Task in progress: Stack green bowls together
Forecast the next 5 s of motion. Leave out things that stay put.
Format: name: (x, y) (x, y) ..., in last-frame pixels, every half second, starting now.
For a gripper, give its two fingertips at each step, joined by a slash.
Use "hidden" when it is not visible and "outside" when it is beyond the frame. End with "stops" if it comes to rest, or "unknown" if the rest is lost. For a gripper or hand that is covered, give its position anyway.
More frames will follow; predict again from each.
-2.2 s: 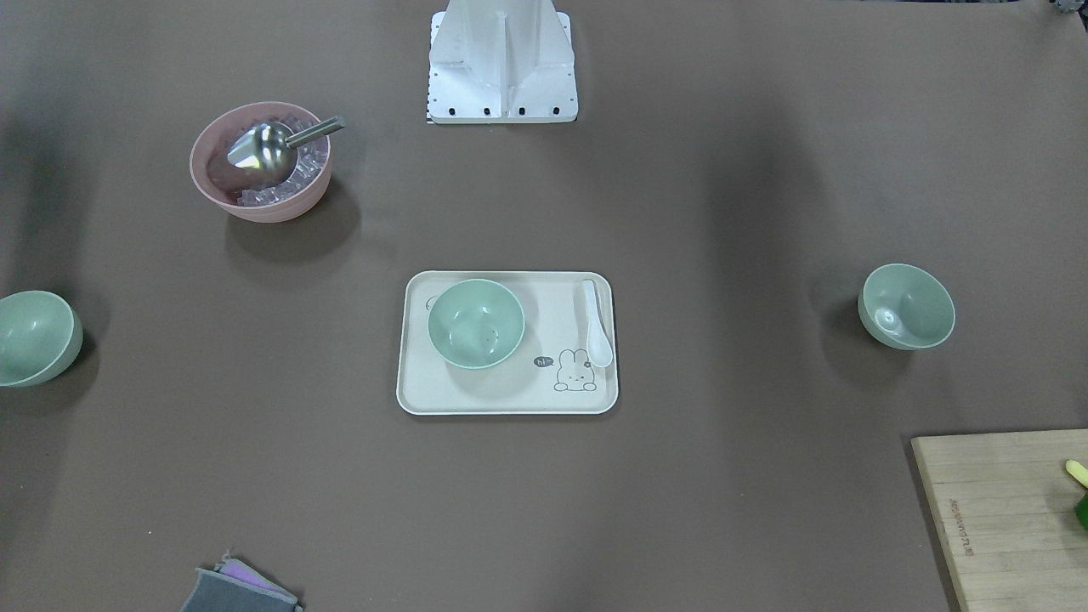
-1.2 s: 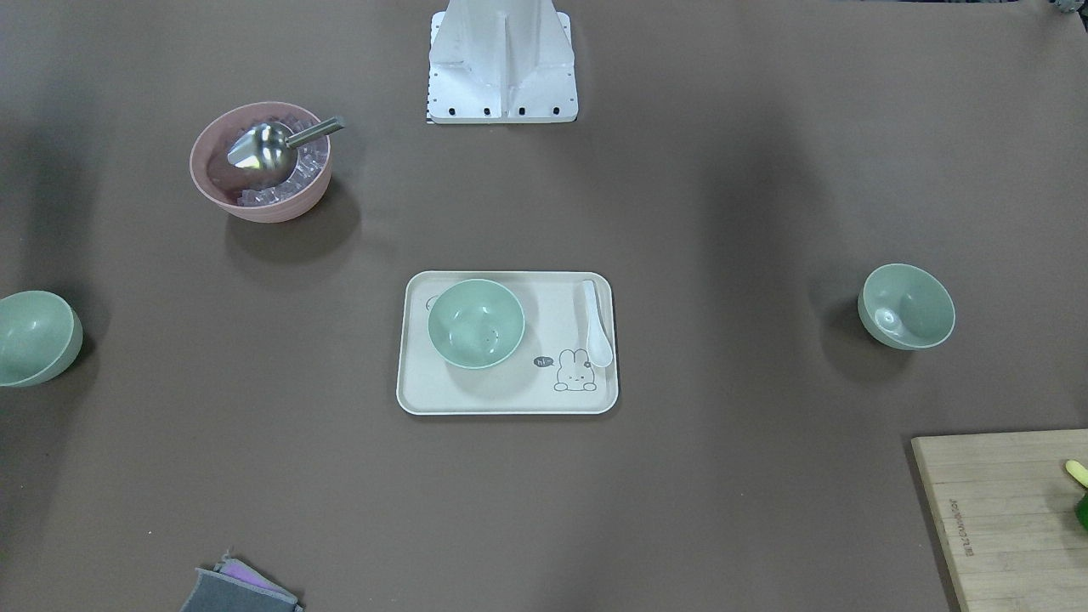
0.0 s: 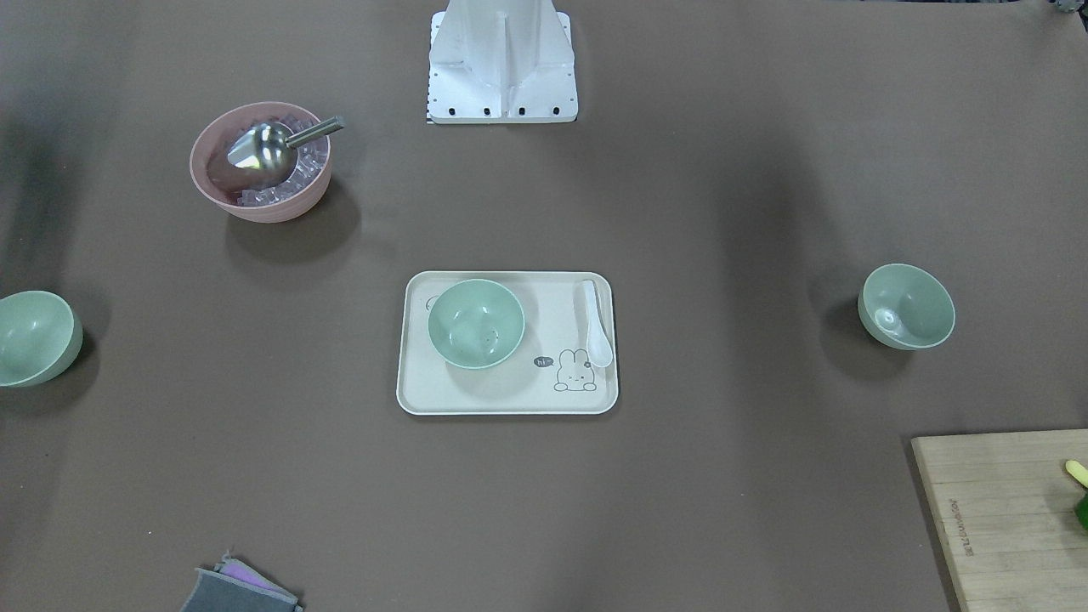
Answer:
green bowl: (906, 306) (906, 306) (906, 306) (906, 306) (906, 306) (906, 306) (906, 306) (906, 306) (902, 306) (889, 305) (877, 304)
robot's left gripper: outside outside/(1051, 261) (1057, 275)/(996, 270) (1024, 300)/(967, 295) (999, 313)/(946, 306) (978, 313)/(932, 306) (970, 314)/(932, 308) (964, 315)/(933, 311) (959, 316)/(934, 313) (945, 314)/(943, 314) (924, 309)/(922, 309)

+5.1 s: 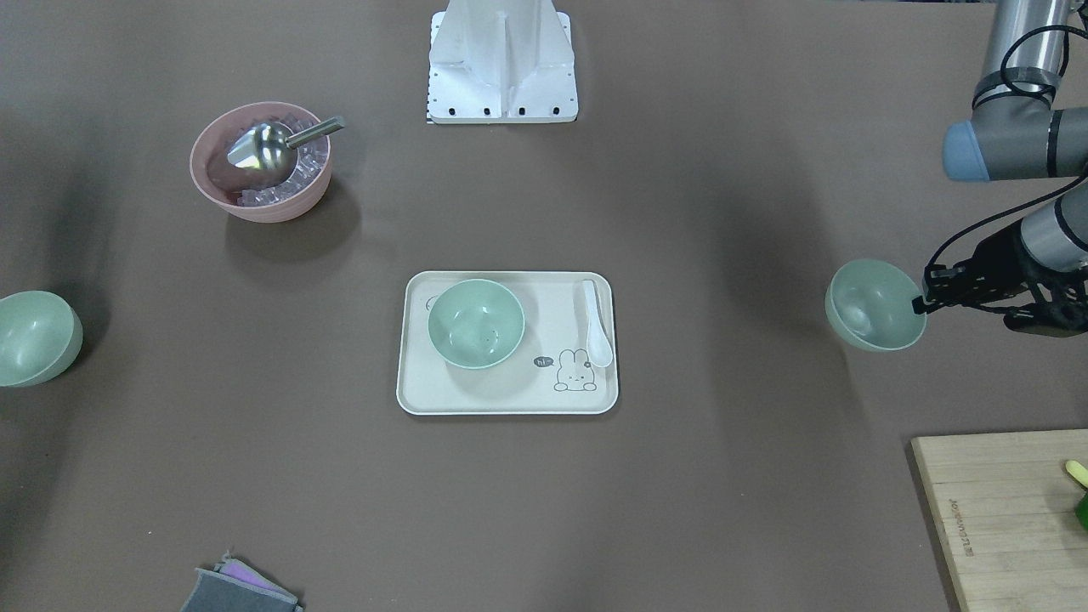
green bowl: (876, 304) (808, 301) (721, 302) (621, 307) (522, 312) (489, 327) (476, 327) (473, 323) stops
robot's left gripper: (919, 309)/(917, 309) (863, 299)/(861, 299) (757, 289)/(755, 289) (645, 284)/(643, 284) (567, 293)/(564, 294) (533, 309)/(531, 310) (520, 305)/(518, 306) stops

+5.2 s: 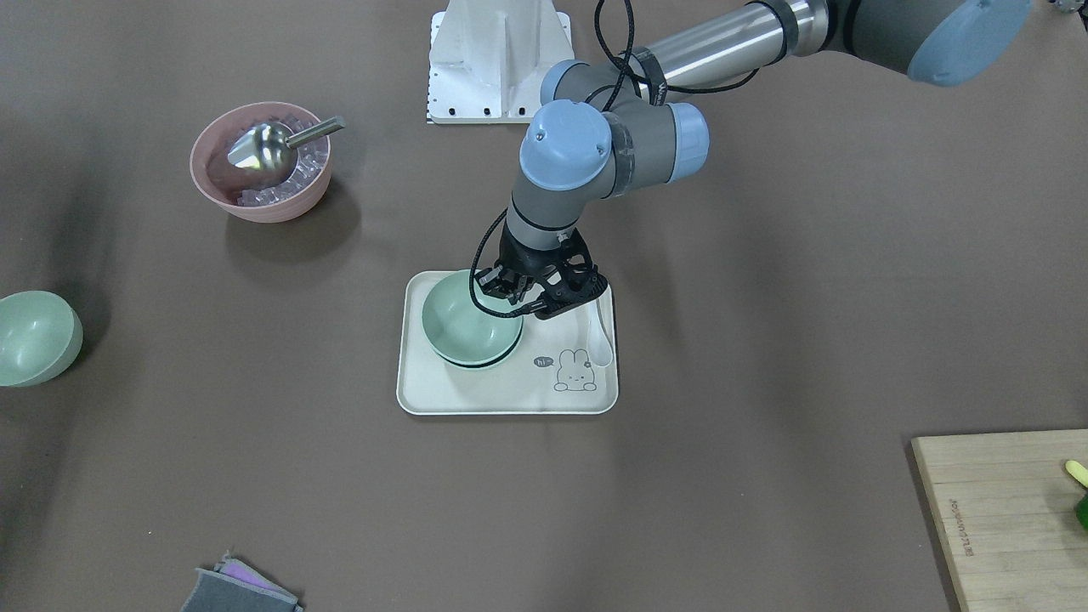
green bowl: (32, 338) (32, 338) (32, 338) (32, 338) (32, 338) (32, 338) (33, 338) (34, 338) (35, 338) (45, 347) (64, 362)
robot's left gripper: (515, 297)/(513, 298) (515, 300)/(513, 301) (517, 301)/(514, 302) (539, 292)/(489, 308) (640, 267)/(583, 278) (813, 263)/(751, 260) (928, 259)/(865, 249) (936, 258)/(874, 249) (936, 259)/(875, 249) (947, 261)/(885, 251) (1077, 257)/(1005, 244)
robot's right gripper: outside outside outside outside outside outside outside outside (3, 341)/outside outside (1, 359)/outside

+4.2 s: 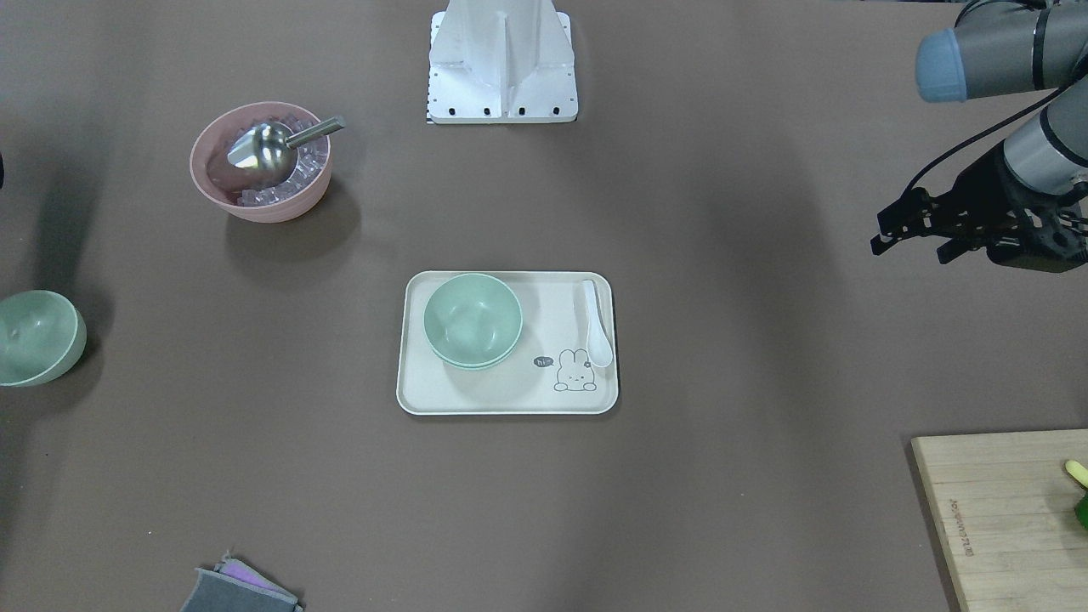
green bowl: (36, 338) (54, 354) (73, 370) (134, 367) (231, 347) (312, 331) (390, 314) (457, 302) (464, 305) (470, 309) (474, 312)
robot's left gripper: (937, 259)/(875, 250) (992, 263)/(926, 252) outside/(1079, 237) outside outside outside outside stops
robot's right gripper: outside outside (14, 370)/(10, 370) (58, 378)/(54, 378) (175, 342)/(171, 342) (312, 308)/(309, 307) (389, 288)/(386, 287) (413, 285)/(410, 284) (426, 294)/(423, 293) stops

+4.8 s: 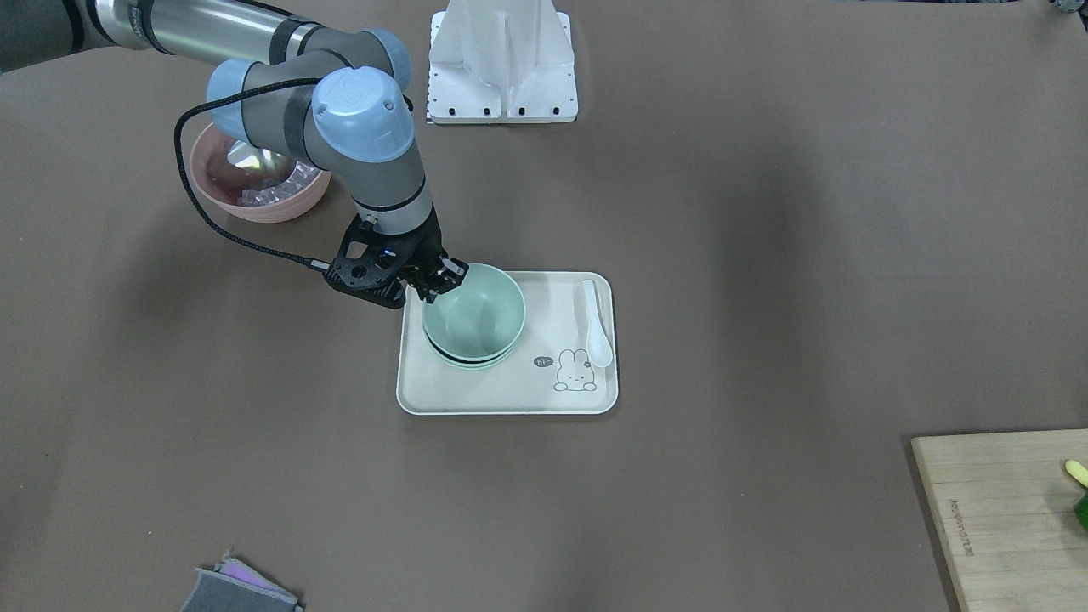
robot's right gripper: (431, 297)/(428, 296) (431, 300)/(428, 299) (432, 305)/(429, 304) (432, 304)/(429, 304) (430, 305)/(427, 304) (429, 309)/(422, 307) (446, 311)/(397, 302) (391, 334)/(320, 329) (161, 370)/(75, 381) outside outside

